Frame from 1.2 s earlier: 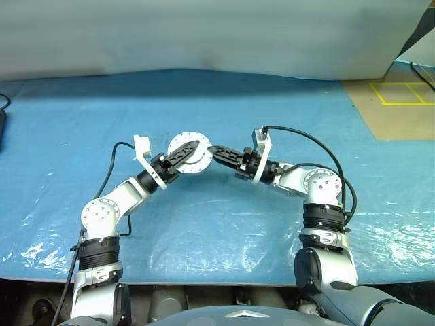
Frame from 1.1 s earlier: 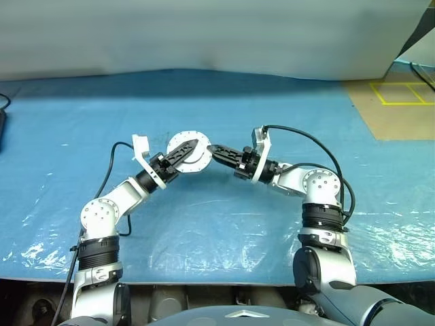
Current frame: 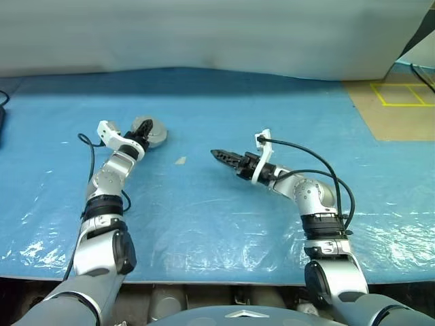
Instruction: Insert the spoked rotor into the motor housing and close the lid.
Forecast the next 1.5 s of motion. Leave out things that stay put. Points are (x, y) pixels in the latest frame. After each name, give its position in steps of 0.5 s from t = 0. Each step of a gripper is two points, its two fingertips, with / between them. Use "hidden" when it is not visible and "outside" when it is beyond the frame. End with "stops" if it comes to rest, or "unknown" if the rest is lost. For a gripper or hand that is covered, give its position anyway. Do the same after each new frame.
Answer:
round silver motor housing: (149, 132) (142, 137) (144, 136) (138, 137)
left gripper: (151, 120)/(149, 133) (133, 126)/(133, 141) (142, 113)/(124, 118) (191, 154)/(172, 137)
right gripper: (211, 151)/(213, 154) (209, 152)/(212, 155) (230, 139)/(217, 146) (249, 137)/(233, 154)

